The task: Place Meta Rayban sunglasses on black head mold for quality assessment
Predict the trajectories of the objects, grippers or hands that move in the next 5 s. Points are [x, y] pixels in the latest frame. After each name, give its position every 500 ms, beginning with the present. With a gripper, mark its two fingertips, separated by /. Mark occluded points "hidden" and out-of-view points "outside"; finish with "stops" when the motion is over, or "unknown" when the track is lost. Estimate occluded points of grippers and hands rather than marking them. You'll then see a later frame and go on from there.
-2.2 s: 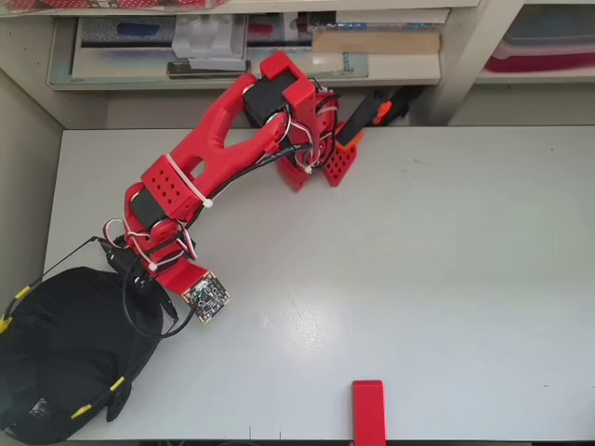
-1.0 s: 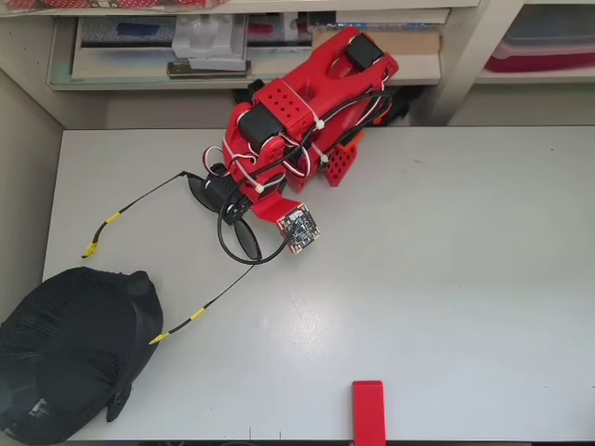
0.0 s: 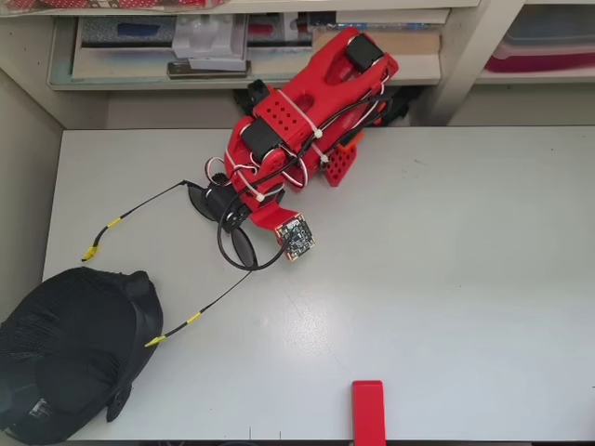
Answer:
black sunglasses with yellow tape: [181, 255] [178, 253] [176, 257] [167, 271] [150, 289] [149, 290] [144, 290] [142, 292] [135, 296] [118, 308] [109, 314]
robot gripper: [220, 222]/[227, 216] [216, 220]/[223, 215] [212, 223]/[218, 218] [203, 235]/[208, 229] [185, 250]/[191, 244] [184, 251]/[190, 245] [179, 251]/[185, 245] [178, 252]/[183, 247] [173, 256]/[179, 250] [159, 266]/[165, 260] [152, 271]/[157, 266]

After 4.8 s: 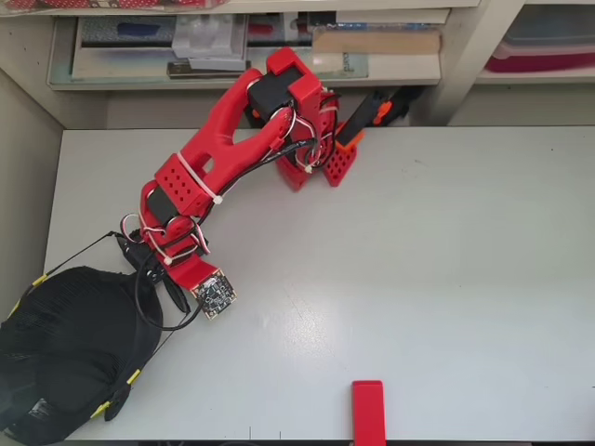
black sunglasses with yellow tape: [113, 313] [103, 315] [101, 317] [100, 319] [99, 321] [99, 321] [99, 321] [99, 321] [96, 322] [90, 325] [90, 325]
robot gripper: [155, 270]/[161, 265] [146, 273]/[152, 268] [142, 275]/[149, 269] [138, 277]/[146, 270] [133, 276]/[143, 268] [125, 270]/[140, 263] [142, 254]/[160, 248] [168, 240]/[178, 247] [150, 257]/[160, 265] [131, 272]/[140, 281] [147, 265]/[157, 273]

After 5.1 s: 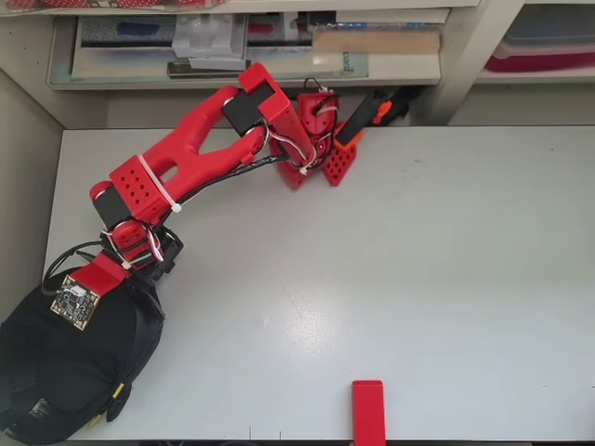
robot gripper: [151, 263]/[160, 271] [140, 271]/[148, 281] [132, 275]/[140, 285] [137, 268]/[145, 277] [142, 260]/[150, 270] [129, 266]/[137, 275] [128, 267]/[136, 276] [127, 268]/[135, 278] [130, 268]/[138, 277] [150, 258]/[158, 267] [146, 264]/[155, 272]

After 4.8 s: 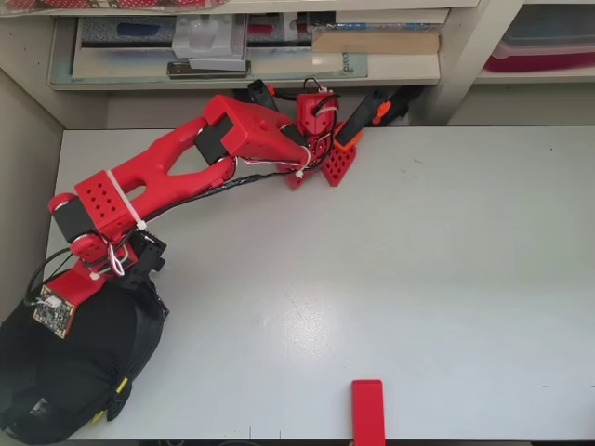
robot gripper: [151, 260]/[159, 269] [139, 269]/[148, 277] [134, 271]/[142, 280] [129, 271]/[138, 280] [125, 270]/[133, 280] [125, 275]/[133, 284] [121, 276]/[129, 285] [111, 276]/[125, 280] [100, 276]/[121, 275] [178, 277]/[235, 261] [256, 257]/[283, 246]

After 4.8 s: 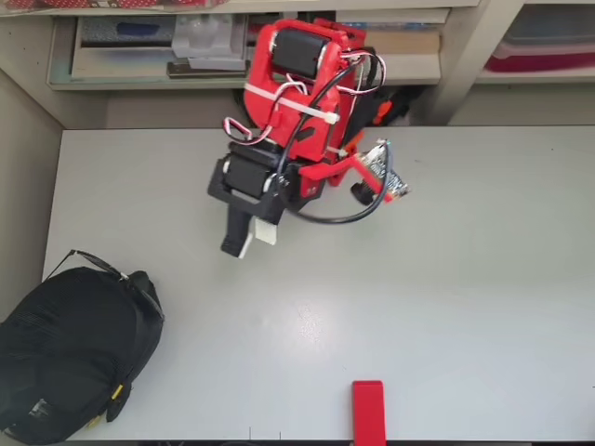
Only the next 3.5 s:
robot gripper: [230, 254]/[271, 243] [297, 262]/[299, 249] [333, 273]/[320, 258] [335, 276]/[325, 265] stops

